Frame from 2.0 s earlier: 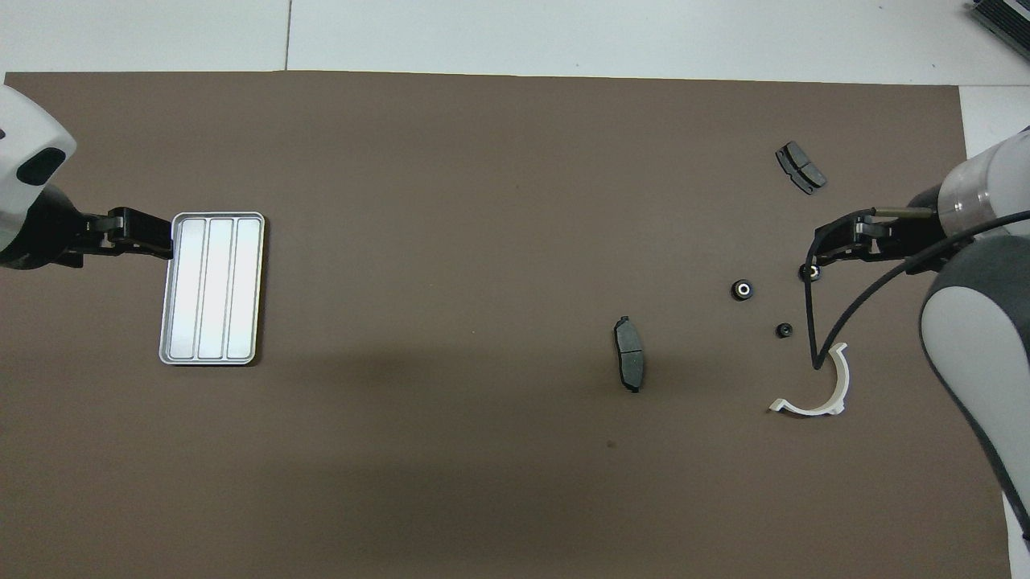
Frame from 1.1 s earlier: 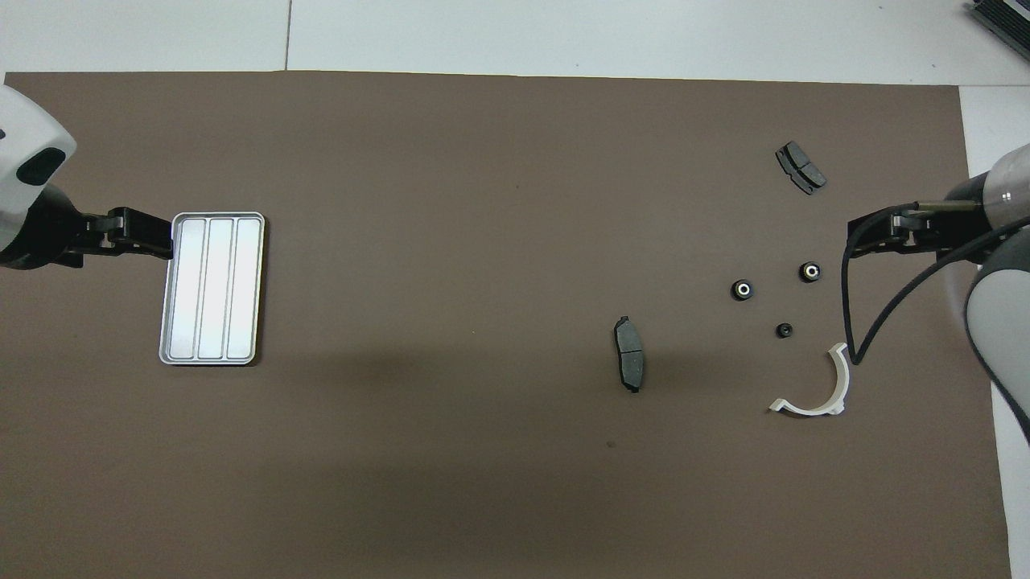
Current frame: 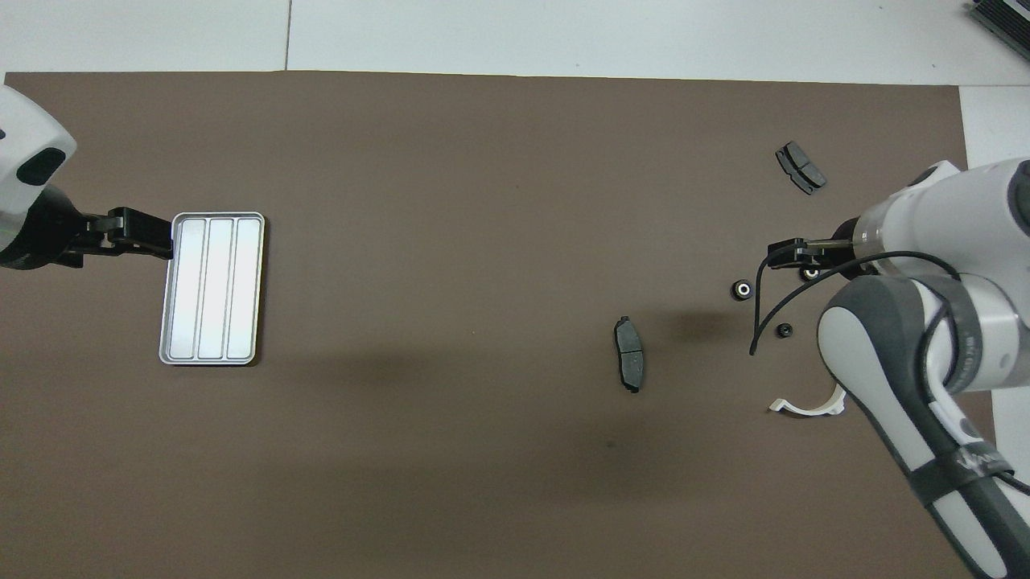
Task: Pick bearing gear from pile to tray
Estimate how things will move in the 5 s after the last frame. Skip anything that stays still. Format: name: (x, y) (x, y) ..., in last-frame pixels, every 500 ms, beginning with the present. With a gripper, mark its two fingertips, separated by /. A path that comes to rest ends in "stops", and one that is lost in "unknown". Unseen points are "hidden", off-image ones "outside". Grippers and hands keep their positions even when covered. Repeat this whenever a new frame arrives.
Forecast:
black bearing gear with silver centre: (809, 272) (809, 272) (809, 272) (809, 272) (809, 272) (808, 269) hidden hidden hidden (486, 301) (486, 301)
robot's left gripper: (162, 247)/(76, 256) (162, 247)/(76, 256) (162, 247)/(76, 256) (162, 247)/(76, 256) (162, 247)/(76, 256) (162, 247)/(76, 256) (162, 247)/(76, 256) (162, 247)/(76, 256) (160, 242)/(73, 251) (221, 231)/(136, 240) (416, 225)/(345, 238)
robot's right gripper: (828, 271)/(769, 267) (837, 265)/(781, 261) (831, 268)/(779, 264) (829, 273)/(785, 270) (814, 270)/(794, 269) (778, 244)/(757, 243) (644, 253)/(623, 249) (560, 284)/(539, 279) (500, 302)/(480, 297) (525, 292)/(473, 276) (648, 261)/(591, 246)

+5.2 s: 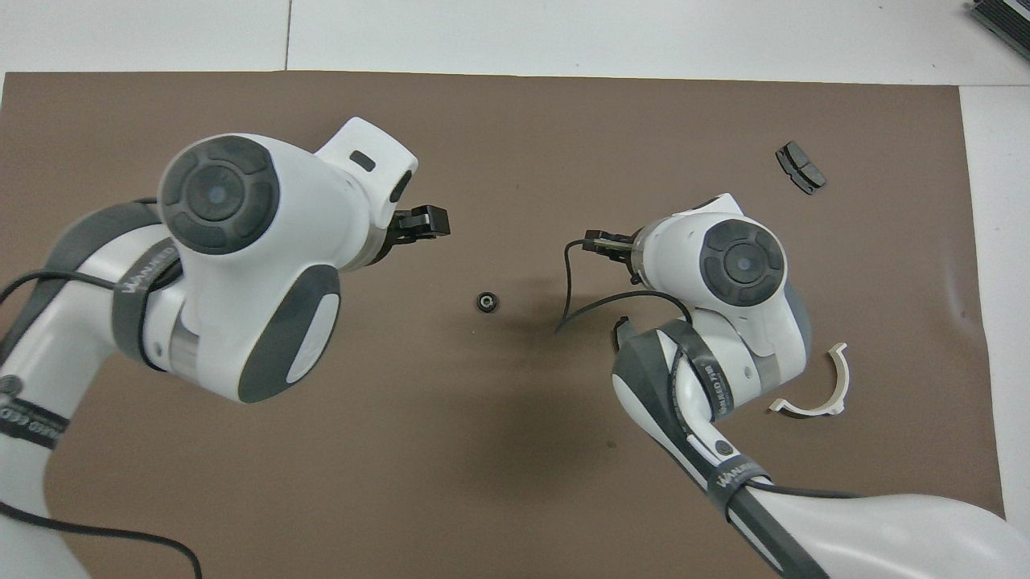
black bearing gear with silver centre: (486, 301) (486, 301) hidden hidden hidden hidden (224, 249) (220, 271) hidden hidden (222, 293)
black bearing gear with silver centre: hidden (742, 289) (742, 289) (742, 289) (742, 289) hidden hidden hidden hidden (478, 304) hidden
robot's left gripper: (463, 239)/(396, 247) (505, 251)/(446, 252) (505, 280)/(450, 277) (509, 294)/(465, 290) (498, 292)/(478, 290) (415, 218)/(394, 220) (259, 214)/(236, 216) (226, 273)/(205, 273) (242, 259)/(195, 258) (362, 222)/(305, 235) (495, 256)/(441, 261)
robot's right gripper: (704, 267)/(646, 256) (777, 274)/(719, 272) (783, 285)/(728, 287) (760, 294)/(725, 295) (748, 285)/(728, 285) (723, 254)/(703, 254) (605, 264)/(584, 262) (516, 292)/(495, 289) (488, 310)/(467, 307) (535, 280)/(479, 269) (664, 283)/(604, 276)

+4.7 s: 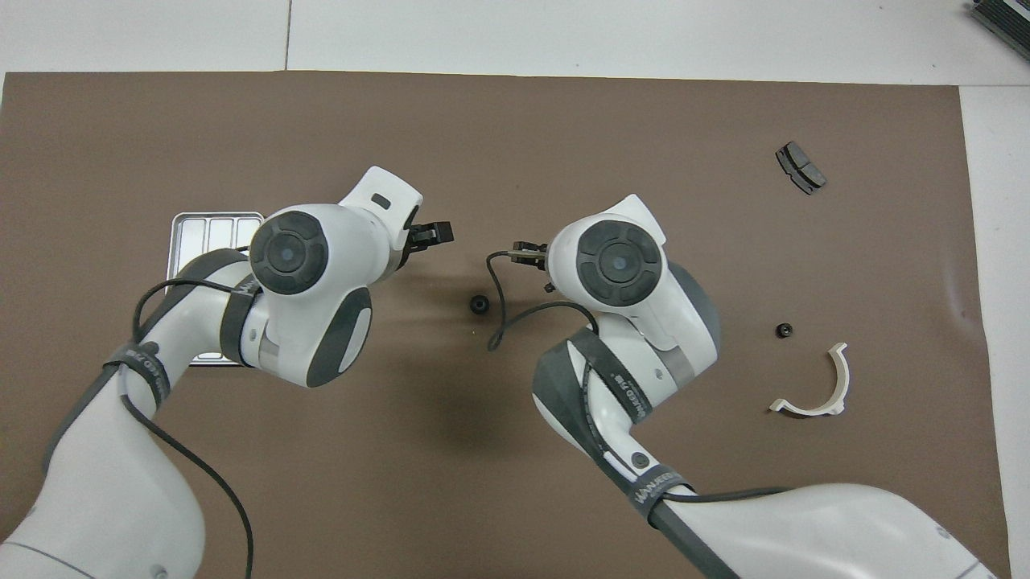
black bearing gear with silver centre: (478, 304) hidden hidden hidden hidden (372, 241) (209, 230) (190, 261) (198, 268) (198, 269) hidden
small black gear: (784, 330) hidden (784, 330) hidden hidden hidden hidden hidden hidden (500, 310) (500, 310)
robot's left gripper: (434, 231)/(379, 244) (512, 277)/(462, 276) (493, 292)/(463, 289) (486, 296)/(467, 294) (480, 295)/(461, 294) (372, 219)/(352, 221) (217, 215)/(196, 217) (196, 249)/(176, 250) (206, 239)/(162, 242) (293, 203)/(236, 213) (442, 236)/(385, 241)
robot's right gripper: (594, 268)/(535, 258) (718, 295)/(658, 292) (802, 312)/(745, 315) (806, 330)/(759, 334) (784, 328)/(770, 329) (724, 288)/(710, 288) (615, 283)/(600, 281) (533, 296)/(518, 294) (511, 314)/(493, 311) (588, 264)/(531, 250) (764, 223)/(693, 211)

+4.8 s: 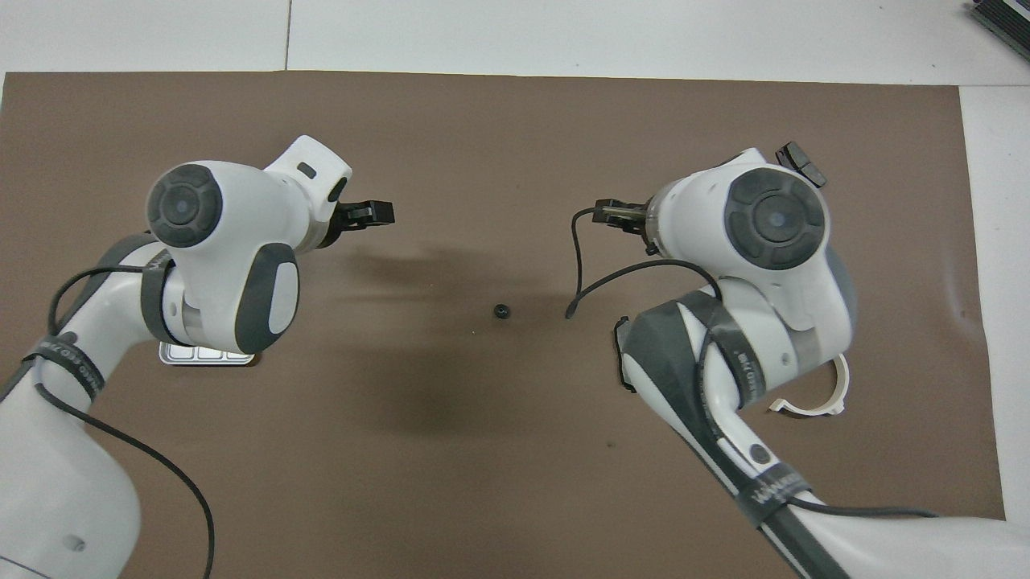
small black gear: (500, 310) (500, 310) hidden hidden hidden hidden hidden (333, 216) (241, 240) (172, 293) (181, 330)
robot's left gripper: (384, 215)/(328, 223) (506, 276)/(449, 272) (521, 302)/(474, 293) (520, 311)/(480, 301) (520, 306)/(483, 295) (511, 302)/(490, 297) (506, 301)/(493, 297) (418, 221)/(403, 220) (235, 219)/(220, 218) (172, 294)/(158, 290) (188, 317)/(163, 309)
robot's right gripper: (683, 232)/(619, 218) (850, 230)/(772, 218) (914, 240)/(832, 230) (908, 252)/(827, 244) (906, 258)/(825, 250) (907, 256)/(824, 248) (934, 257)/(848, 251) (931, 259)/(846, 253) (929, 261)/(844, 255) stops

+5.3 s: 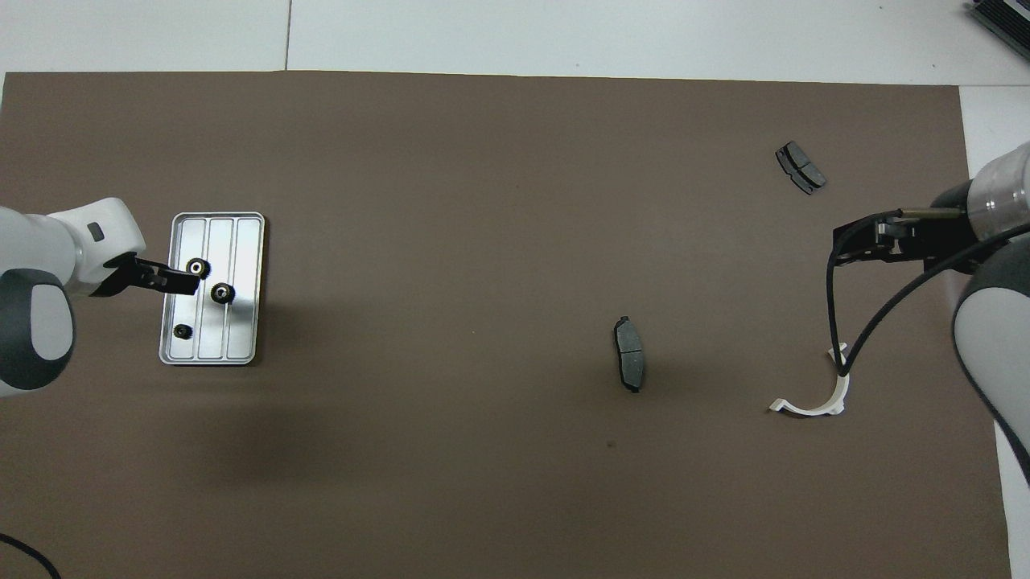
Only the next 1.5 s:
robot's left gripper: (190, 277)/(134, 263) (185, 226)/(114, 221) (119, 235)/(30, 235) (101, 233)/(8, 233)

